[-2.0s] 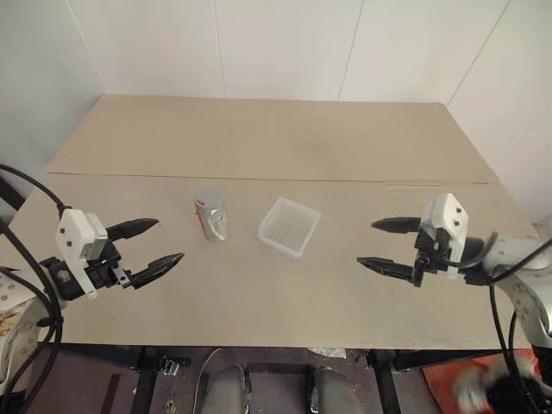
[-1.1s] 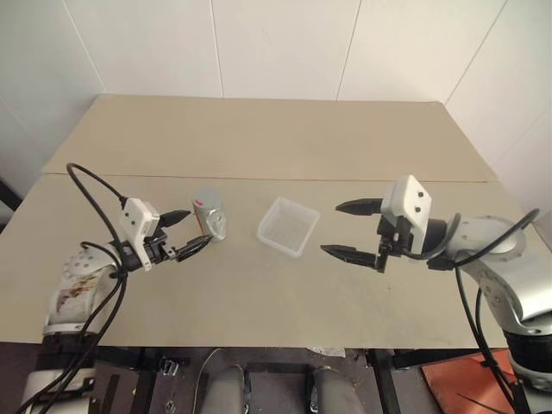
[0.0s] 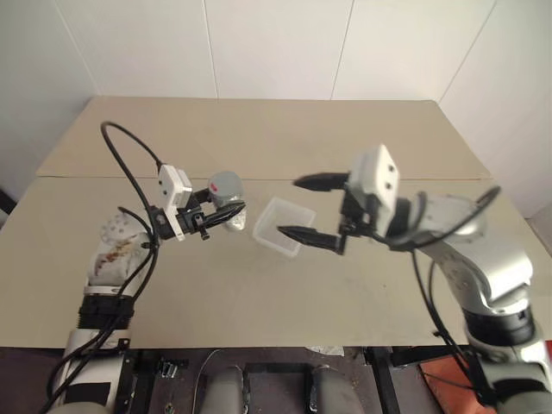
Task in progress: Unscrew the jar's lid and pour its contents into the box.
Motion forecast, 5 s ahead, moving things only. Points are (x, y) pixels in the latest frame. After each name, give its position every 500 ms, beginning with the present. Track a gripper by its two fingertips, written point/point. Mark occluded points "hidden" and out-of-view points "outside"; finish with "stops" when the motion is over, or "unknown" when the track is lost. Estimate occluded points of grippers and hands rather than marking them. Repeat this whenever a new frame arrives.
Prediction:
silver jar with red stripe: (230, 206) (245, 220) (250, 227) (246, 223) (244, 214) (243, 213) (233, 209) (246, 211) (243, 211) (228, 212) (241, 210)
grey lid with red mark: (225, 185) (241, 197) (247, 204) (243, 201) (240, 191) (239, 190) (228, 186) (241, 187) (239, 186) (223, 189) (236, 185)
left gripper: (227, 189)/(245, 204) (247, 200)/(258, 225) (252, 204)/(262, 235) (250, 202)/(260, 232) (248, 195)/(259, 219) (246, 194)/(256, 218) (237, 190)/(248, 213) (247, 192)/(258, 217) (245, 192)/(255, 216) (232, 192)/(244, 215) (242, 191)/(253, 216)
right gripper: (292, 183)/(277, 228) (245, 170)/(232, 211) (237, 185)/(239, 225) (237, 184)/(243, 225) (256, 165)/(244, 208) (249, 156)/(228, 190) (279, 152)/(255, 184) (236, 158)/(214, 200) (236, 159)/(212, 193) (273, 150)/(251, 185) (228, 153)/(208, 195)

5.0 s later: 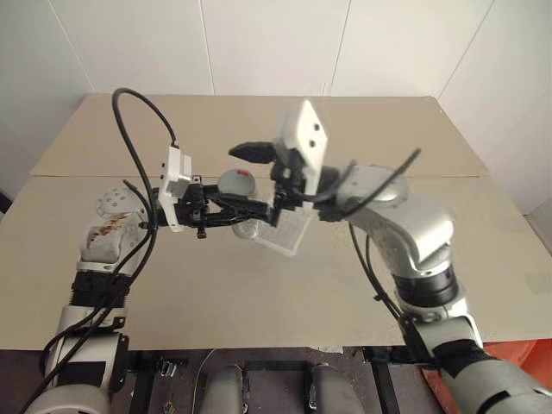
silver jar with red stripe: (241, 210) (240, 209) (238, 209) (236, 209) (236, 207) (237, 196) (244, 177) (269, 166) (279, 179) (253, 194) (227, 210)
grey lid with red mark: (236, 185) (235, 185) (233, 185) (232, 185) (247, 186) (320, 193) (354, 239) stops
left gripper: (242, 191)/(253, 216) (241, 191)/(251, 215) (239, 190)/(249, 215) (237, 190)/(248, 215) (237, 188)/(249, 212) (237, 179)/(252, 200) (241, 161)/(260, 181) (273, 163)/(279, 171) (285, 177)/(295, 185) (251, 187)/(268, 195) (216, 197)/(241, 205)
right gripper: (228, 153)/(208, 195) (237, 154)/(215, 193) (240, 158)/(218, 199) (238, 159)/(217, 201) (245, 168)/(229, 195) (318, 182)/(304, 198) (350, 231)/(335, 242) (329, 193)/(308, 219) (318, 197)/(300, 225) (323, 197)/(303, 222) (328, 196)/(306, 220)

